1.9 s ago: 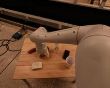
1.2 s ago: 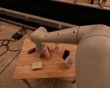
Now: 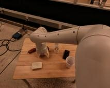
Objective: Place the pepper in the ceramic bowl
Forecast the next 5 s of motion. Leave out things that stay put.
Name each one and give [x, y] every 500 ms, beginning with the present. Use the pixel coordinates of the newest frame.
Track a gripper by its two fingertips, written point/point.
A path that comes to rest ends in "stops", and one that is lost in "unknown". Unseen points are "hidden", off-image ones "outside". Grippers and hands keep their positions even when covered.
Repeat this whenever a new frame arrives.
robot's right gripper: [38, 58]/[49, 57] [37, 58]/[48, 57] [30, 61]/[40, 58] [26, 64]/[35, 56] [24, 62]/[29, 53] [22, 58]/[24, 50] [22, 57]/[23, 49] [22, 57]/[24, 49] [26, 57]/[26, 49] [29, 56]/[28, 49] [31, 55]/[30, 48]

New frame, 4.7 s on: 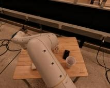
red chili pepper: hidden hidden hidden hidden hidden [32, 47] [32, 47] [35, 49] [39, 50] [41, 50] [42, 50]
robot's right gripper: [31, 56]/[29, 48] [32, 55]/[30, 48] [33, 54]/[31, 48] [33, 53]/[32, 50] [32, 50]/[31, 49] [31, 47]/[30, 47] [31, 48]/[31, 47] [35, 51]/[35, 50] [39, 51]/[39, 51] [40, 53]/[41, 50] [40, 55]/[43, 47]

